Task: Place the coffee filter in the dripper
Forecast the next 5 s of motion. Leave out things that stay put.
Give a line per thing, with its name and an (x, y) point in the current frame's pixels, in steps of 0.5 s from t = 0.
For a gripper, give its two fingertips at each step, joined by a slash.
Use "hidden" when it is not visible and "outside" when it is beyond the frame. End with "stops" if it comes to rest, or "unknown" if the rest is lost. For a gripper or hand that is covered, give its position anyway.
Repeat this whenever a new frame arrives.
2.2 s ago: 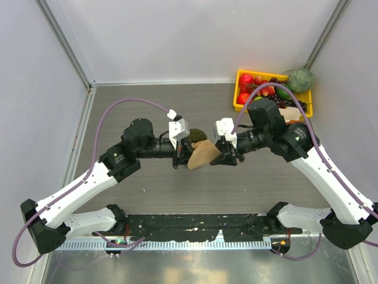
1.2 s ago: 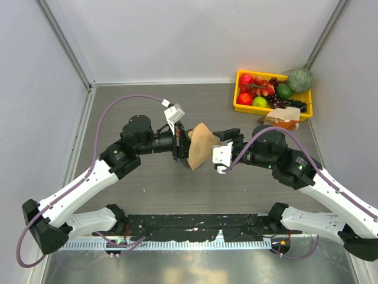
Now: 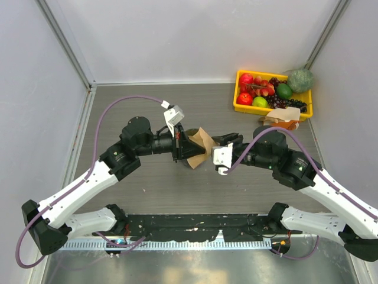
brown paper coffee filter: (201, 147) (200, 149) (200, 148) (201, 148) (201, 139) (202, 133) (203, 127) (203, 131) (200, 139) (196, 142) (197, 149)
robot's left gripper: (205, 149)/(205, 149) (204, 146)/(204, 146) (197, 142)/(202, 151) (176, 132)/(182, 159) (185, 147)/(189, 168) (190, 125)/(195, 147) (200, 122)/(203, 132) (198, 130)/(198, 130) (199, 138)/(199, 138) (194, 141)/(195, 150) (190, 143)/(192, 159)
robot's right gripper: (210, 150)/(211, 138) (212, 147)/(213, 142) (214, 146)/(214, 146) (214, 155)/(214, 155) (207, 151)/(207, 151) (197, 142)/(197, 142) (196, 144)/(196, 144) (199, 155)/(201, 136) (205, 138)/(205, 137) (206, 138)/(206, 137) (206, 146)/(206, 146)

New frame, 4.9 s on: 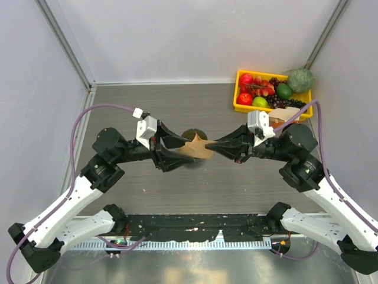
brown paper coffee filter: (196, 148) (201, 158) (201, 158) (201, 160) (200, 162) (200, 163) (201, 165) (200, 164) (200, 166) (200, 172) (200, 173)
robot's left gripper: (192, 143)/(193, 157) (183, 142)/(187, 157) (191, 143)/(195, 153) (192, 140)/(197, 165) (203, 149)/(205, 172) (204, 157)/(205, 170) (204, 164)/(204, 164) (203, 163)/(203, 163) (199, 153)/(197, 181) (188, 153)/(187, 177) (197, 161)/(197, 173)
robot's right gripper: (206, 144)/(206, 144) (210, 157)/(210, 157) (209, 158)/(209, 157) (209, 160)/(209, 160) (206, 163)/(206, 163) (205, 162)/(205, 161) (206, 161)/(205, 160) (209, 177)/(208, 161) (209, 171)/(209, 170) (210, 178)/(210, 178) (208, 179)/(208, 178)

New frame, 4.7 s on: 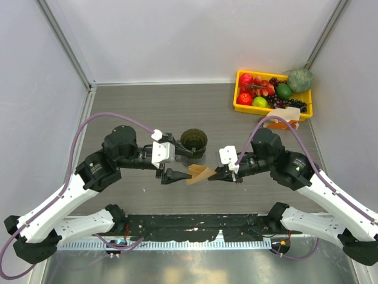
brown paper coffee filter: (200, 174) (200, 173) (202, 163) (205, 161) (205, 161) (204, 162) (203, 163) (202, 165) (202, 166) (201, 166) (200, 173)
robot's left gripper: (193, 156)/(193, 176) (199, 168)/(199, 170) (200, 158)/(200, 158) (202, 158)/(202, 158) (202, 157)/(202, 157) (197, 150)/(202, 165) (184, 143)/(186, 173) (189, 146)/(192, 172) (194, 146)/(200, 162) (188, 142)/(194, 165) (196, 155)/(195, 182)
robot's right gripper: (208, 178)/(208, 178) (208, 180)/(207, 177) (213, 171)/(216, 142) (207, 165)/(208, 144) (207, 163)/(207, 147) (207, 157)/(208, 154) (205, 163)/(205, 163) (205, 163)/(205, 162) (205, 163)/(205, 161) (207, 161)/(207, 161) (204, 170)/(204, 170)

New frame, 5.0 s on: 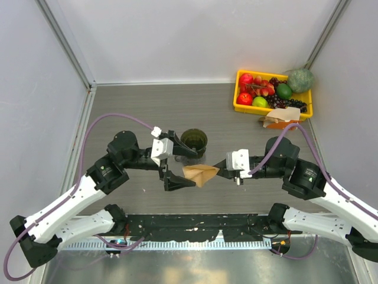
brown paper coffee filter: (200, 174) (200, 168) (196, 166) (197, 167) (198, 169) (200, 170) (201, 172) (200, 174) (199, 177) stops
robot's left gripper: (197, 156)/(196, 183) (187, 151)/(188, 179) (193, 153)/(194, 180) (184, 145)/(186, 170) (197, 152)/(197, 162) (197, 156)/(197, 164) (198, 165)/(198, 165) (197, 166)/(197, 166) (195, 153)/(197, 175) (197, 149)/(202, 173) (197, 154)/(201, 176)

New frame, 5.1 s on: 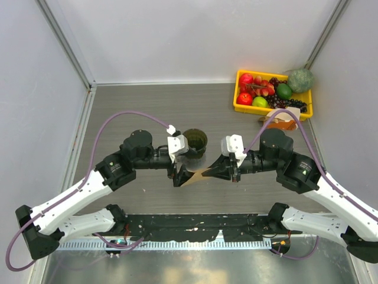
brown paper coffee filter: (197, 176) (196, 168) (194, 159) (194, 151) (197, 147) (196, 148) (198, 147) (200, 147) (201, 142) (202, 138) (203, 143)
robot's left gripper: (197, 154)/(201, 177) (178, 135)/(184, 159) (188, 149)/(190, 174) (193, 149)/(193, 169) (189, 144)/(190, 169) (192, 140)/(195, 163) (191, 149)/(192, 152) (190, 149)/(190, 149) (191, 142)/(191, 142) (191, 141)/(191, 141) (190, 137)/(193, 145)
robot's right gripper: (202, 173)/(202, 173) (208, 166)/(208, 166) (206, 151)/(206, 151) (203, 147)/(203, 147) (206, 143)/(206, 143) (204, 145)/(204, 144) (205, 145)/(205, 144) (205, 152)/(205, 139) (200, 163)/(200, 146) (199, 162)/(200, 143) (199, 152)/(199, 152)

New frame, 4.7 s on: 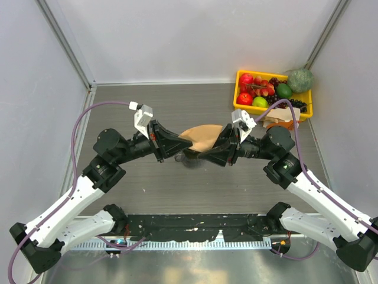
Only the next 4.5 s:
brown paper coffee filter: (202, 137) (203, 147) (205, 156) (205, 165) (201, 170) (197, 160) (197, 143) (198, 142) stops
robot's left gripper: (192, 141)/(192, 141) (190, 140)/(194, 150) (189, 145)/(192, 157) (179, 147)/(181, 166) (193, 153)/(193, 169) (193, 161)/(193, 161) (193, 146)/(193, 146) (194, 143)/(194, 143) (196, 145)/(196, 145) (197, 144)/(197, 144)
robot's right gripper: (198, 155)/(199, 148) (199, 153)/(199, 153) (203, 158)/(203, 158) (212, 176)/(212, 176) (208, 179)/(208, 179) (205, 179)/(201, 162) (217, 150)/(221, 124) (211, 157)/(214, 132) (204, 157)/(206, 131) (203, 153)/(205, 136)

